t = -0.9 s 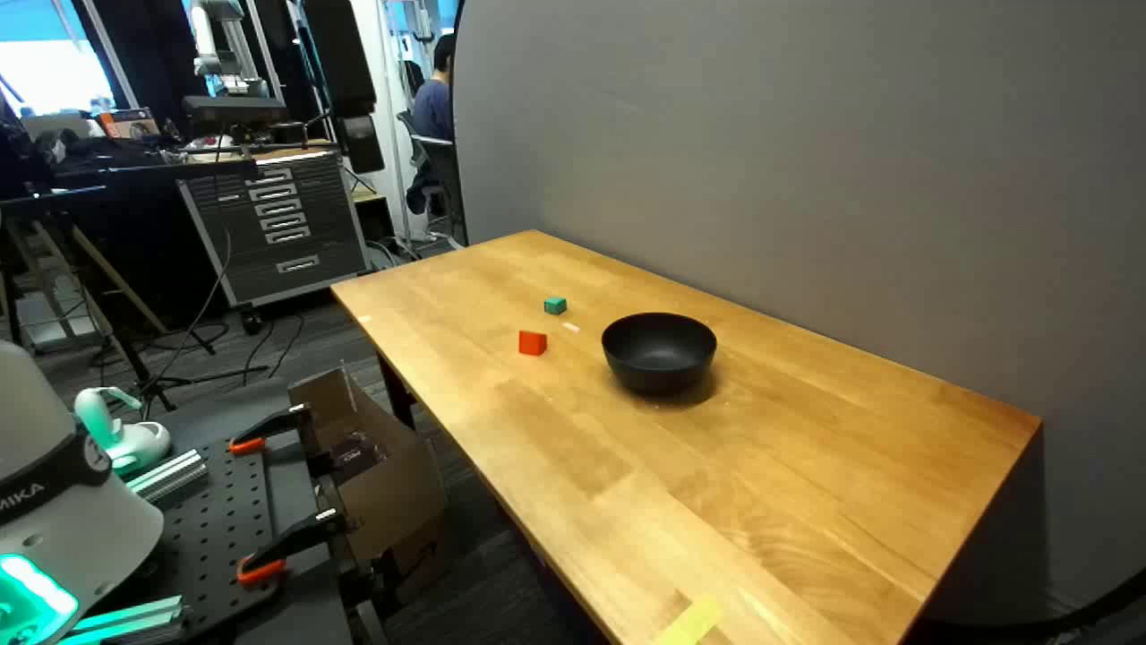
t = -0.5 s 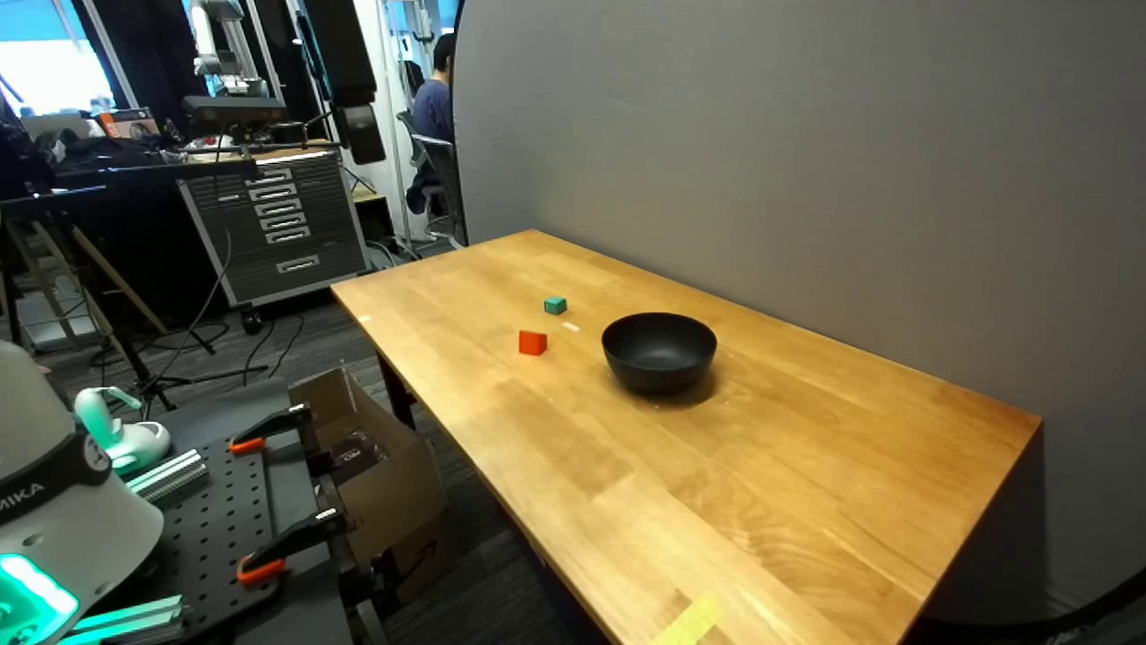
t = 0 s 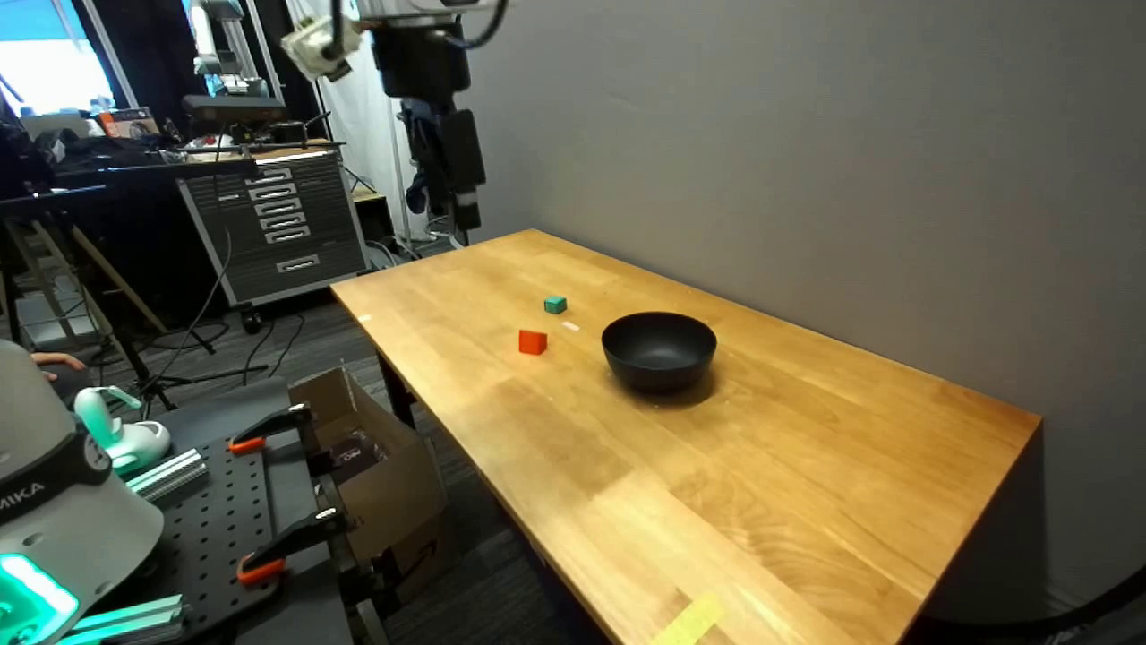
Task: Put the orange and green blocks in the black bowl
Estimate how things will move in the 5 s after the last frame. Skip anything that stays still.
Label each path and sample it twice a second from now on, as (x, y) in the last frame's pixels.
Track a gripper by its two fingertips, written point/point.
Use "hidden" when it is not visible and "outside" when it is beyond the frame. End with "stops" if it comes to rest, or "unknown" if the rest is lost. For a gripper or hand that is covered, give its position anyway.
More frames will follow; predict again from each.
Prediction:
orange block: (532, 342) (532, 342) (532, 342) (532, 342) (532, 342) (532, 342) (532, 342) (532, 342) (536, 342) (565, 315) (621, 292)
black bowl: (659, 353) (659, 353) (663, 352) (672, 350) (681, 348) stops
gripper: (470, 229)/(442, 207) (530, 291)/(492, 264) (575, 322)/(534, 299) (597, 347)/(557, 328) (585, 342)/(546, 321) (582, 312)/(542, 292) (549, 328)/(511, 305) (551, 339)/(518, 320) (546, 352)/(519, 338) (579, 335)/(559, 328) (629, 287)/(609, 282)

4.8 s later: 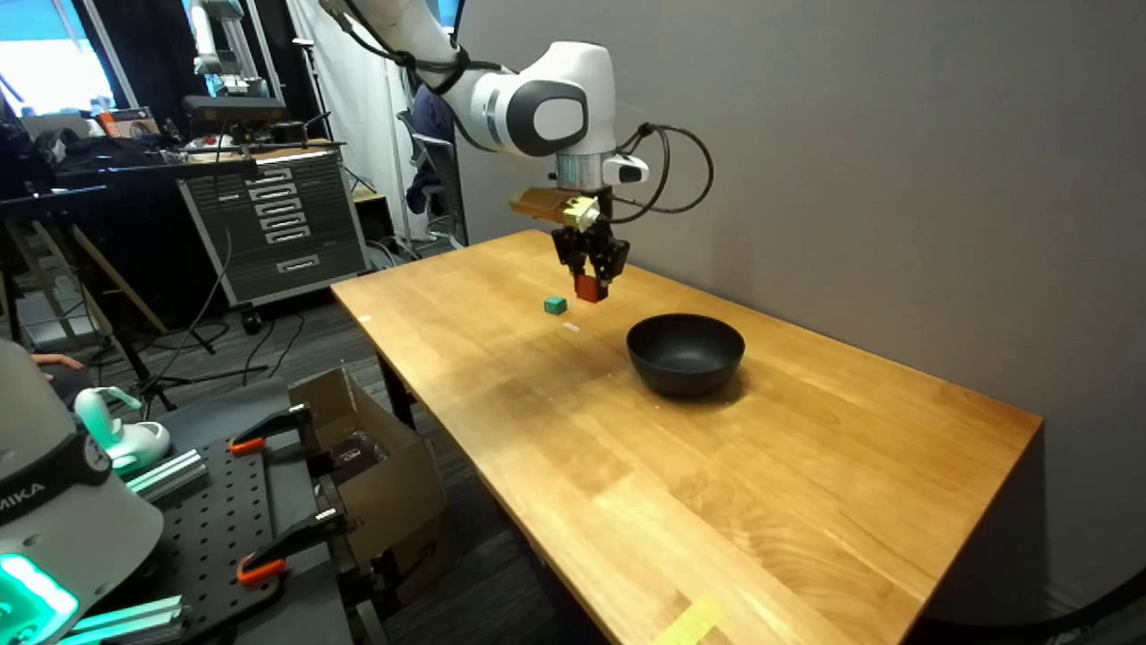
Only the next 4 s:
orange block: (591, 287) (666, 300) (702, 351) (711, 366) stops
green block: (555, 305) (555, 305) (555, 305) (555, 305) (555, 305) (555, 305) (564, 304) (574, 303) (636, 293)
gripper: (602, 298)/(582, 291) (681, 306)/(661, 302) (659, 330)/(624, 314) (595, 288)/(560, 269) (574, 316)/(538, 299) (568, 319)/(530, 306) (569, 314)/(536, 305) (575, 310)/(558, 307) (653, 300)/(636, 298)

